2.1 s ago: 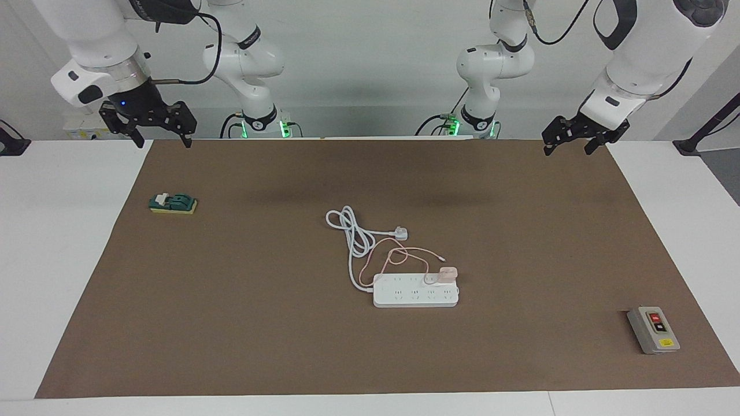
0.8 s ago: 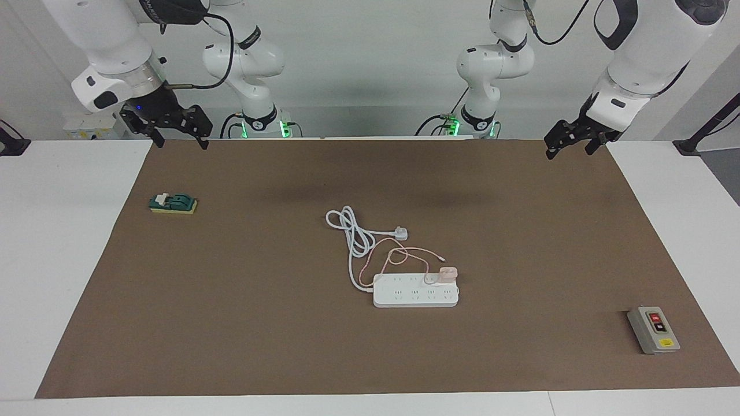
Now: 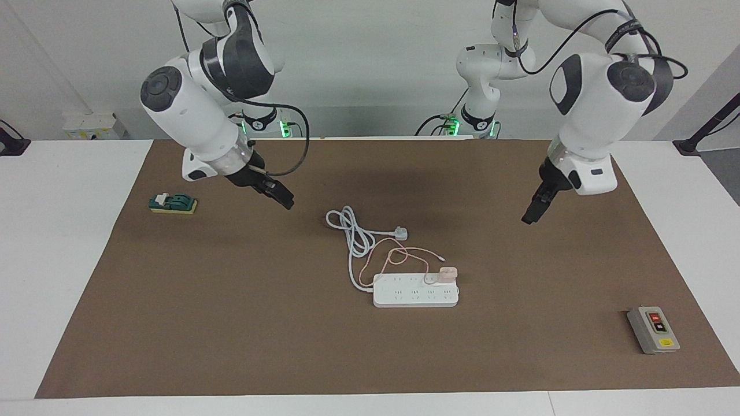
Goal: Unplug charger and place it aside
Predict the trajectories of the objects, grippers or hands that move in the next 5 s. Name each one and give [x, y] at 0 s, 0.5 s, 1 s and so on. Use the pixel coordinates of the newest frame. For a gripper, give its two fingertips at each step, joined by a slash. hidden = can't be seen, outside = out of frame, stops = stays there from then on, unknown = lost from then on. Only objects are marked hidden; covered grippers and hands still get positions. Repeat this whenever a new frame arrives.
pink charger with cable: [447, 274] [447, 274] [447, 274] [447, 274] [447, 274] [446, 273] [446, 273] [446, 273] [448, 272] [461, 269] [514, 243]
robot's left gripper: [525, 226]/[536, 199] [493, 265]/[492, 235] [460, 284]/[460, 254] [457, 287]/[457, 257] [454, 285]/[454, 264] [453, 280]/[453, 270] [453, 280]/[453, 270] [454, 280]/[453, 271] [454, 280]/[453, 270] [476, 276]/[475, 266] [538, 243]/[538, 232]
robot's right gripper: [272, 195]/[297, 211] [329, 227]/[343, 253] [379, 258]/[387, 289] [391, 275]/[398, 306] [392, 275]/[399, 306] [396, 273]/[402, 304] [386, 271]/[393, 303] [392, 275]/[400, 305] stops

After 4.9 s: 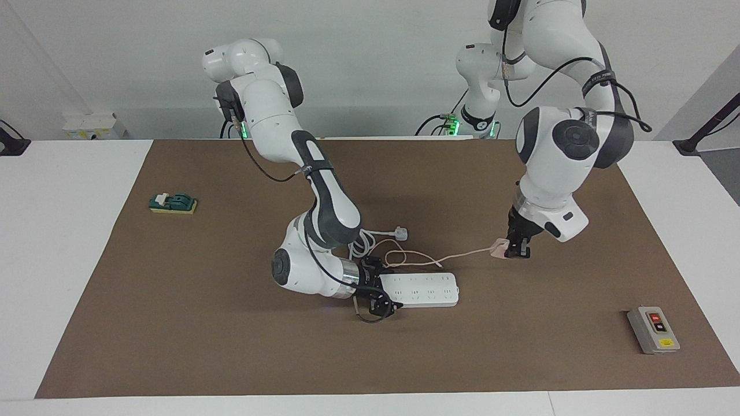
pink charger with cable: [501, 248] [586, 215] [583, 223] [580, 227] [567, 250] [562, 258] stops
robot's left gripper: [526, 248]/[526, 237] [593, 223]/[597, 214] [594, 230]/[598, 223] [588, 232]/[593, 223] [583, 232]/[597, 210] [586, 197]/[612, 182] [571, 174]/[602, 163] [566, 147]/[601, 141] [560, 148]/[596, 143] [557, 148]/[594, 144] [556, 153]/[593, 149]
robot's right gripper: [392, 275]/[400, 305] [390, 272]/[398, 303] [351, 238]/[364, 268] [285, 197]/[310, 217] [187, 181]/[227, 184] [147, 140]/[192, 138] [149, 134]/[192, 133] stops

